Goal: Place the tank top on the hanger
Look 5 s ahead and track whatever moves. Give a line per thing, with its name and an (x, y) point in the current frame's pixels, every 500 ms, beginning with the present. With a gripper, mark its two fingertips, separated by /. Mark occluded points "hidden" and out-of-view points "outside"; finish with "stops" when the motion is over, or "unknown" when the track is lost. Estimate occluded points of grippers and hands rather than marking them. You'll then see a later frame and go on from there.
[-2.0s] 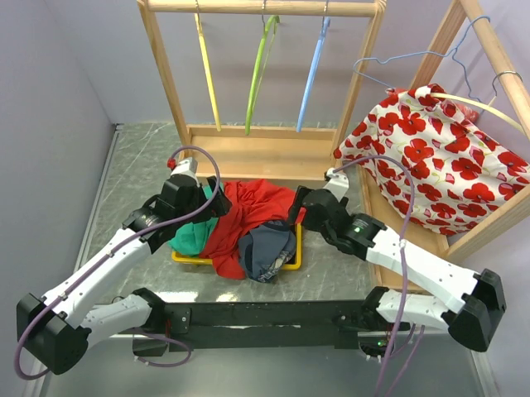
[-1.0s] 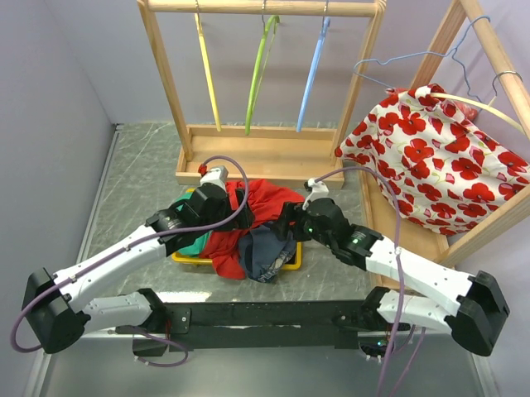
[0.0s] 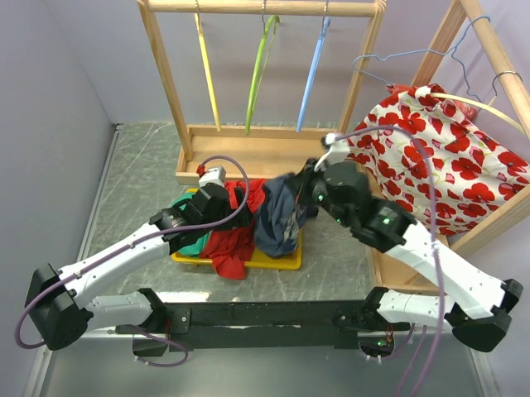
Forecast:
navy printed tank top: (282, 213) (306, 185) (360, 159) (382, 188) (370, 195) (360, 199) (343, 207) (312, 226) (293, 254) stops
yellow plastic tray: (237, 230) (237, 230) (237, 230) (237, 230) (233, 230) (202, 226) (162, 225) (139, 225) stops
red garment: (245, 222) (245, 222) (247, 222) (247, 222) (243, 222) (208, 219) (171, 218) (149, 218) stops
green garment: (195, 220) (195, 220) (195, 220) (195, 220) (191, 219) (157, 214) (115, 213) (94, 215) stops
robot's left gripper: (223, 218)/(250, 215) (220, 215)/(248, 211) (246, 215)/(271, 214) (299, 220)/(323, 223) (315, 229)/(339, 231) (273, 219)/(297, 215) (222, 216)/(244, 205) (211, 213)/(235, 203) (221, 230)/(246, 226) (199, 247)/(224, 239) (177, 225)/(198, 207)
robot's right gripper: (288, 180)/(288, 180) (330, 125)/(330, 125) (403, 85)/(403, 85) (402, 118)/(402, 118) (390, 131)/(390, 131) (378, 138)/(378, 138) (356, 140)/(356, 140) (280, 235)/(289, 233) (287, 219)/(309, 218) (254, 228)/(263, 224) (229, 251)/(237, 245)

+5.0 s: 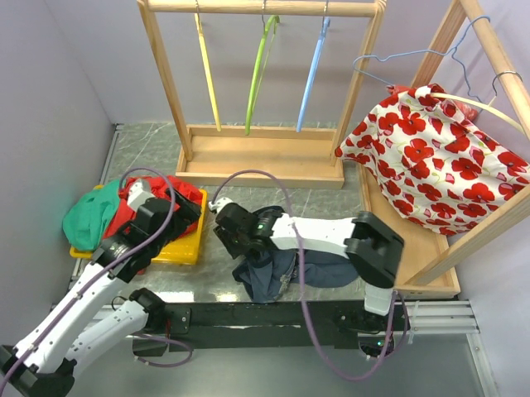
navy printed tank top: (292, 256) (292, 256) (294, 254) (299, 256) (294, 241) (266, 153) (283, 165) (302, 190) (275, 231) (270, 236) (270, 236)
robot's left gripper: (177, 225)/(198, 207) (181, 226)/(204, 210) (213, 239)/(237, 230) (228, 263)/(248, 261) (237, 258)/(237, 258) (220, 115)/(220, 115) (247, 148)/(247, 148) (250, 151)/(252, 151) (202, 222)/(229, 216) (229, 182)/(254, 183) (266, 77)/(298, 80)
robot's right gripper: (229, 252)/(237, 245) (236, 246)/(240, 243) (264, 218)/(264, 218) (312, 251)/(312, 251) (309, 229)/(309, 229) (344, 94)/(344, 94) (352, 114)/(352, 114) (371, 85)/(371, 85) (234, 221)/(257, 215) (278, 222)/(300, 218) (281, 244)/(302, 241)

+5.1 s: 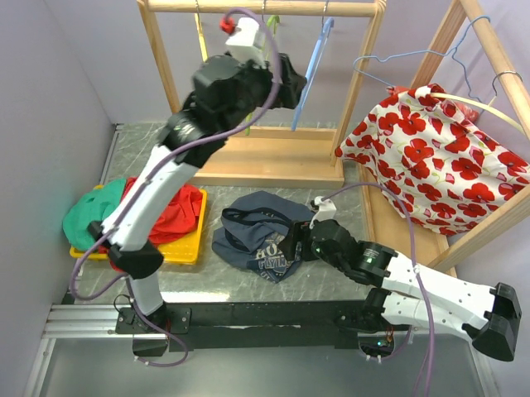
light blue plastic hanger: (313, 69) (313, 69) (313, 69) (313, 69) (304, 69) (295, 77) (289, 122) (267, 178) (247, 207) (234, 222) (236, 227)
robot's left gripper: (273, 76)/(305, 80) (282, 89)/(313, 97) (296, 92)/(314, 98) (306, 87)/(309, 88) (303, 88)/(306, 88) (292, 83)/(294, 84) (269, 138)/(271, 139) (230, 198)/(232, 200) (209, 222)/(210, 224) (201, 234)/(202, 235) (197, 239)/(198, 240)
robot's right gripper: (279, 245)/(301, 242) (278, 248)/(298, 246) (281, 249)/(297, 247) (283, 249)/(296, 247) (284, 248)/(297, 246) (287, 244)/(302, 242) (299, 239)/(313, 239) (307, 247)/(319, 248) (307, 235)/(317, 236) (301, 233)/(314, 234) (303, 235)/(309, 235)

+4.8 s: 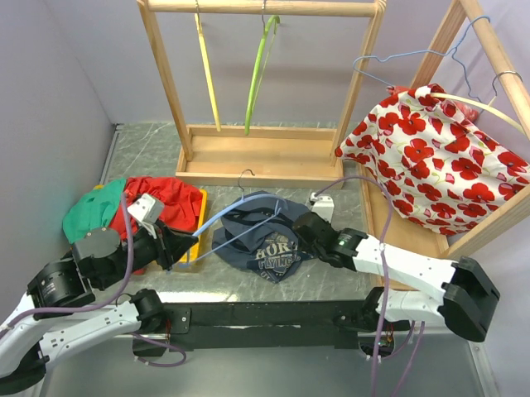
navy printed tank top: (270, 236) (270, 236) (270, 236) (276, 235) (279, 234) (282, 233) (283, 232) (282, 234) stops
light blue plastic hanger: (234, 223) (242, 234) (248, 228) (259, 224) (269, 215) (275, 218) (282, 213) (290, 210) (297, 215) (298, 222) (297, 221)
robot's left gripper: (196, 236)/(198, 237) (202, 245)/(203, 246) (210, 237)/(211, 239) (219, 233)/(221, 235) (233, 230)/(235, 232) (233, 237)/(234, 239) (245, 227)/(246, 229) (251, 219)/(252, 220) (260, 223)/(261, 224) stops
robot's right gripper: (301, 239)/(314, 239) (312, 220)/(312, 220) (310, 220)/(310, 220) (310, 205)/(310, 205) (314, 201)/(314, 201) (317, 191)/(317, 191) (310, 187)/(310, 187) (312, 193)/(314, 193) (303, 189)/(320, 188) (298, 190)/(311, 188) (304, 195)/(312, 195)

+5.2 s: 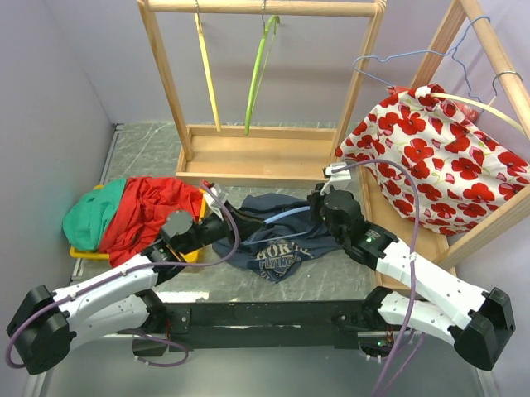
navy printed tank top: (280, 236) (278, 236) (277, 234) (277, 234) (277, 234) (279, 233) (281, 232) (280, 232) (278, 227) (275, 224) (280, 212)
light blue plastic hanger: (296, 221) (291, 221) (288, 220) (291, 218) (293, 215) (297, 207) (300, 199) (297, 198) (286, 190) (274, 184) (277, 164)
robot's left gripper: (264, 221)/(265, 222) (235, 200)/(255, 201) (211, 205)/(228, 198) (226, 214)/(242, 211) (239, 211)/(240, 211) (231, 214)/(231, 214) (227, 218)/(227, 218) (223, 212)/(223, 212) (233, 184)/(233, 184) (235, 178)/(239, 178) (213, 138)/(231, 150)
robot's right gripper: (311, 196)/(311, 196) (306, 199)/(308, 199) (301, 195)/(303, 194) (302, 194)/(304, 194) (303, 193)/(305, 193) (306, 182)/(308, 182) (312, 176)/(313, 176) (312, 177)/(314, 177) (296, 162)/(298, 161) (281, 156)/(283, 155) (296, 132)/(299, 131)

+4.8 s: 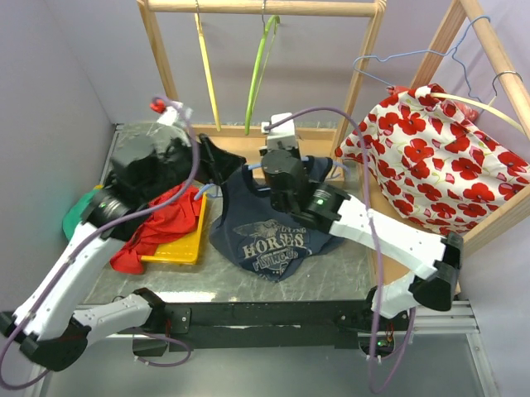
navy printed tank top: (274, 222) (292, 195) (282, 230) (281, 232) (280, 232) (280, 232) (281, 226) (284, 193) (286, 158) (291, 142) (296, 137)
light blue plastic hanger: (270, 175) (291, 145) (286, 197) (287, 199) (286, 201) (286, 199) (286, 188) (286, 145) (284, 96) (290, 74) (297, 69)
robot's left gripper: (226, 153)/(244, 159) (205, 120)/(219, 139) (227, 177)/(237, 193) (245, 212)/(252, 226) (256, 217)/(261, 224) (258, 218)/(260, 220) (259, 211)/(261, 212) (265, 178)/(267, 180) (270, 116)/(272, 117) (280, 99)/(282, 100) (289, 90)/(291, 91)
robot's right gripper: (284, 146)/(287, 146) (324, 96)/(327, 95) (289, 160)/(291, 159) (288, 165)/(290, 164) (287, 169)/(289, 168) (284, 172)/(297, 165) (284, 183)/(314, 168) (301, 206)/(329, 199) (290, 215)/(318, 209) stops

